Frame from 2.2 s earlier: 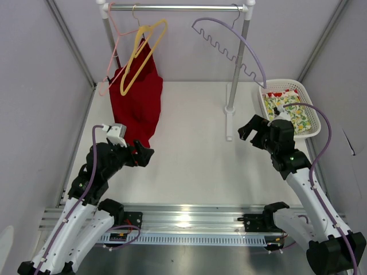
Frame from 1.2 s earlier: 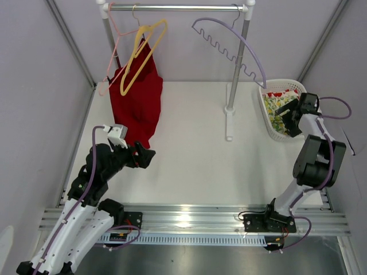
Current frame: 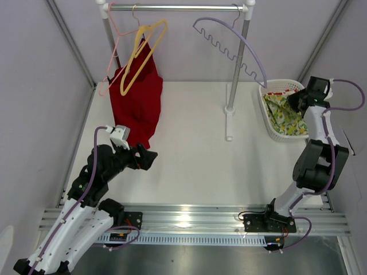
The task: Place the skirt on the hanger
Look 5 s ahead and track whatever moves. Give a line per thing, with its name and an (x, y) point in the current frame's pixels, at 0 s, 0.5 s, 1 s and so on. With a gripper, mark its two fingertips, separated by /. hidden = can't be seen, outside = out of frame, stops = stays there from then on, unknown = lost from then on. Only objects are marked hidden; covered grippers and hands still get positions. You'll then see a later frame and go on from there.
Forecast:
yellow-green lemon-print skirt: (286, 113) (292, 106) (285, 98) (263, 122) (235, 141) (225, 147) (221, 149) stops
robot's left gripper: (140, 149)/(157, 153) (140, 149)/(157, 153) (140, 149)/(157, 154) (140, 149)/(157, 154) (141, 150)/(158, 154) (150, 154)/(165, 156) (161, 163)/(175, 164) (159, 163)/(171, 163) (157, 161)/(168, 161) (159, 155)/(170, 155) (165, 156)/(173, 156)
robot's right gripper: (289, 100)/(289, 100) (309, 77)/(309, 77) (319, 61)/(319, 61) (270, 88)/(270, 88) (207, 127)/(207, 127) (190, 143)/(190, 143) (191, 151)/(207, 151) (221, 171)/(232, 174) (221, 179)/(231, 183) (230, 174)/(231, 175) (234, 170)/(234, 170)

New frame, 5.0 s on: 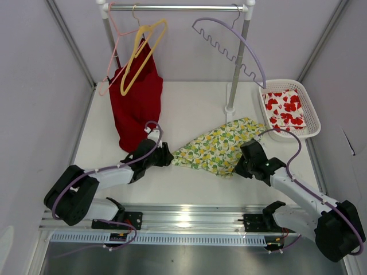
yellow-green lemon-print skirt: (221, 147) (221, 146) (216, 142) (205, 122) (196, 102) (199, 131) (201, 153) stops
robot's left gripper: (166, 156)/(173, 157) (167, 160)/(173, 161) (171, 161)/(171, 161) (158, 101)/(158, 101) (156, 75)/(156, 75) (169, 158)/(169, 158) (164, 179)/(169, 179) (163, 149)/(175, 153) (125, 68)/(144, 67) (127, 54)/(145, 53) (135, 54)/(151, 55)
robot's right gripper: (234, 170)/(235, 170) (235, 166)/(236, 166) (237, 160)/(237, 160) (245, 102)/(245, 102) (239, 64)/(239, 64) (238, 158)/(238, 158) (242, 179)/(245, 181) (240, 156)/(253, 164) (237, 150)/(250, 157) (234, 147)/(246, 153) (233, 146)/(245, 153)

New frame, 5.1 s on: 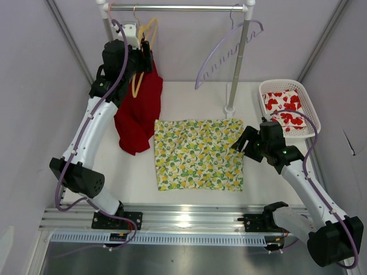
yellow hanger: (143, 53) (148, 53) (149, 47) (149, 56) (152, 69) (176, 119) (197, 170) (203, 186) (205, 189) stops
robot's left gripper: (137, 55)/(152, 56) (146, 51)/(147, 51) (147, 44)/(147, 44) (146, 53)/(146, 53) (146, 63)/(146, 63) (167, 121)/(167, 121) (190, 175)/(190, 175) (192, 187)/(192, 187) (194, 185)/(194, 185) stops
robot's right gripper: (233, 146)/(245, 153) (233, 146)/(245, 152) (233, 146)/(244, 152) (233, 147)/(245, 152) (234, 147)/(245, 153) (236, 146)/(248, 151) (235, 150)/(247, 154) (235, 169)/(245, 173) (236, 178)/(245, 182) (237, 187)/(244, 190) (235, 186)/(242, 190)

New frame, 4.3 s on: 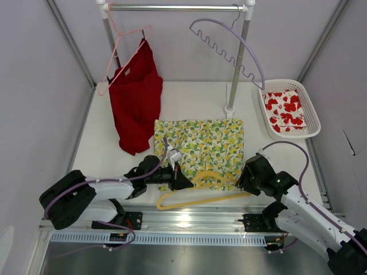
yellow hanger: (205, 188) (206, 188) (206, 188) (205, 183) (204, 181) stops
robot's left gripper: (193, 185)/(193, 185) (194, 185)/(194, 185) (194, 184)/(194, 184) (192, 179)/(192, 179) (191, 177)/(191, 177) stops
robot's right gripper: (236, 185)/(244, 188) (235, 187)/(243, 190) (238, 186)/(241, 187) (241, 178)/(242, 178) (248, 171)/(248, 171) (250, 170)/(251, 170) (242, 172)/(247, 175) (208, 189)/(219, 194) (201, 185)/(209, 192) (202, 185)/(209, 191) (207, 188)/(208, 188)

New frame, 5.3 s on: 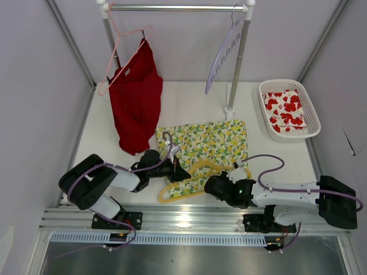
yellow-green lemon-print skirt: (204, 158) (204, 158) (205, 158) (204, 159) (204, 160) (203, 164) (206, 167) (204, 167) (202, 166) (185, 159) (168, 142)
yellow hanger: (204, 179) (205, 179) (207, 179) (208, 180) (210, 177) (209, 168) (207, 164) (204, 160) (200, 152) (183, 143) (163, 126)
robot's left gripper: (190, 175)/(190, 175) (192, 176)/(192, 176) (193, 176)/(193, 176) (194, 177)/(194, 177) (195, 175)/(195, 175) (195, 165)/(195, 165) (194, 162)/(194, 162) (193, 158)/(193, 158) (189, 153)/(189, 153) (175, 147)/(175, 147) (159, 128)/(159, 128)
robot's right gripper: (208, 185)/(208, 186) (210, 183)/(210, 183) (211, 181)/(211, 182) (213, 179)/(213, 179) (212, 180)/(213, 181) (215, 196)/(215, 197) (221, 201)/(222, 201) (220, 198)/(220, 199) (219, 192)/(221, 193) (215, 154)/(228, 162) (233, 128)/(244, 138)

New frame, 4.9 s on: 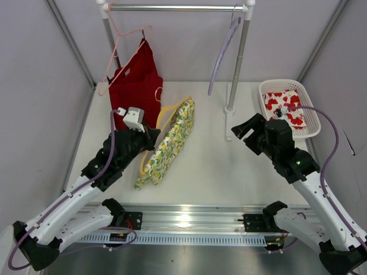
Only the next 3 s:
yellow-green lemon-print skirt: (168, 144) (166, 120) (165, 89) (167, 78) (168, 73) (165, 77) (165, 76)
yellow hanger: (163, 129) (162, 102) (156, 69) (159, 59) (160, 55) stops
robot's left gripper: (159, 130)/(159, 130) (159, 98)/(159, 98) (153, 66)/(153, 66) (154, 45)/(154, 45) (159, 50)/(159, 50) (140, 46)/(159, 46) (134, 105)/(151, 107)
robot's right gripper: (233, 129)/(244, 139) (230, 127)/(242, 136) (229, 125)/(241, 134) (229, 124)/(241, 132) (228, 123)/(240, 131) (227, 122)/(240, 131) (226, 129)/(241, 137)

